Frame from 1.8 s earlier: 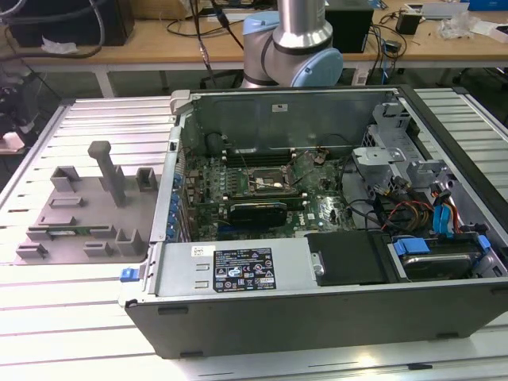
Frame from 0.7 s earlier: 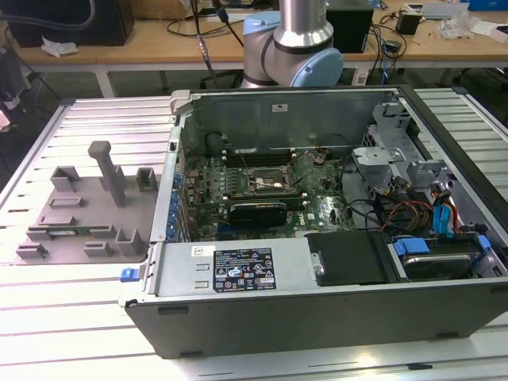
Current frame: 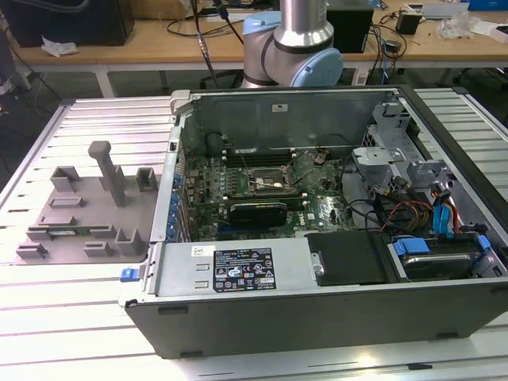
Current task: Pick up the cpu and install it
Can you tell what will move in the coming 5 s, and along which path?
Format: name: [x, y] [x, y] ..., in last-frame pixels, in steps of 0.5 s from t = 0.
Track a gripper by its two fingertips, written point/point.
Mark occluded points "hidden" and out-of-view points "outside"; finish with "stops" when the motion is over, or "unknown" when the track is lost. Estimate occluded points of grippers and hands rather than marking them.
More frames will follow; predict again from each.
silver CPU chip: hidden hidden hidden hidden hidden hidden [2, 83] [11, 83] [21, 83] [31, 83] [41, 82]
gripper: [11, 117]/outside [5, 110]/outside outside outside [4, 95]/outside [13, 95]/outside [24, 94]/outside [35, 94]/outside [44, 93]/[9, 95] [56, 93]/[21, 94] [67, 93]/[32, 94]

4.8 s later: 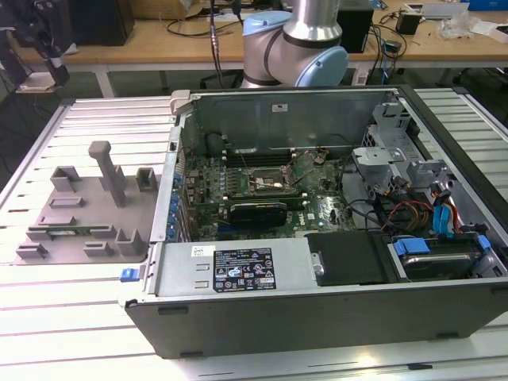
silver CPU chip: [37, 83] [47, 82] [56, 82] [66, 81] [78, 81] [89, 81] [99, 80] [107, 80] [114, 80] [125, 79] [137, 79]
gripper: [62, 93]/[28, 94] [74, 92]/[39, 93] [82, 92]/[48, 93] [91, 92]/[56, 93] [101, 91]/[67, 92] [113, 91]/[79, 92] [123, 90]/[88, 92] [130, 90]/[96, 91] [137, 90]/[103, 91] [146, 90]/[112, 91] [159, 89]/[125, 90]

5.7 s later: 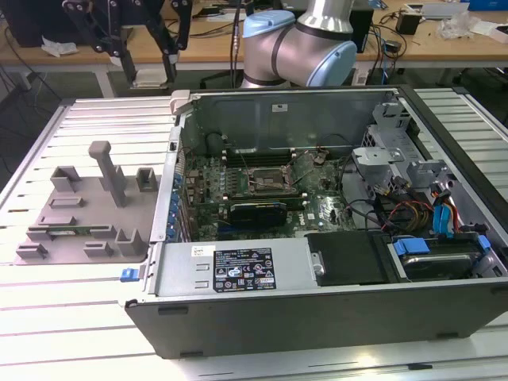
silver CPU chip: [150, 79] [162, 79] [174, 81] [185, 84] [193, 89] [203, 94] [214, 100] [225, 106] [237, 111] [249, 116] [255, 121]
gripper: [172, 89]/[138, 90] [182, 89]/[148, 90] [193, 90]/[160, 91] [204, 93]/[171, 94] [213, 98]/[180, 99] [220, 103]/[188, 104] [228, 108]/[197, 109] [241, 115]/[211, 116] [252, 119]/[222, 120] [264, 124]/[234, 124] [271, 128]/[242, 129]

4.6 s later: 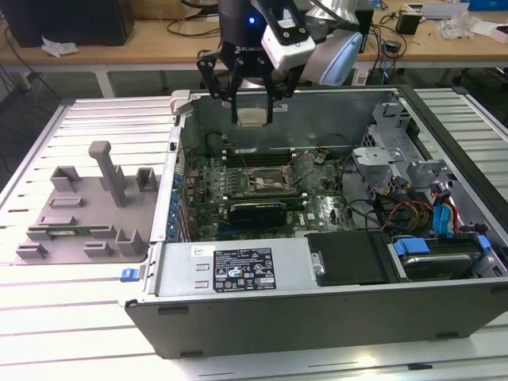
silver CPU chip: [252, 117] [256, 121] [259, 126] [263, 132] [266, 136] [269, 140] [271, 145] [271, 149] [271, 153] stops
gripper: [266, 125]/[237, 125] [272, 129]/[243, 129] [273, 132]/[245, 133] [277, 138]/[249, 138] [279, 142]/[253, 142] [283, 145]/[257, 146] [283, 149]/[258, 150] [284, 153]/[259, 154] [284, 158]/[260, 159] stops

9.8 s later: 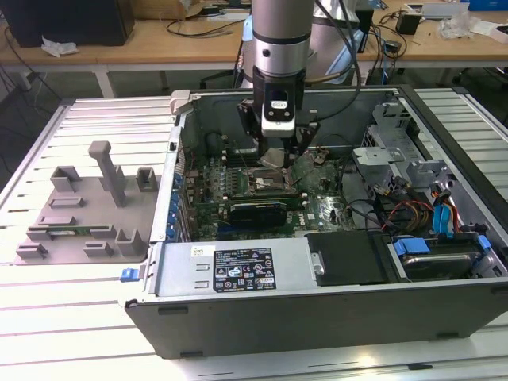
gripper: [287, 168]/[265, 159] [286, 169]/[266, 158] [285, 170]/[267, 158] [285, 171]/[268, 158] [284, 172]/[269, 158] [283, 173]/[271, 158] [281, 174]/[273, 158] [280, 175]/[274, 158] stops

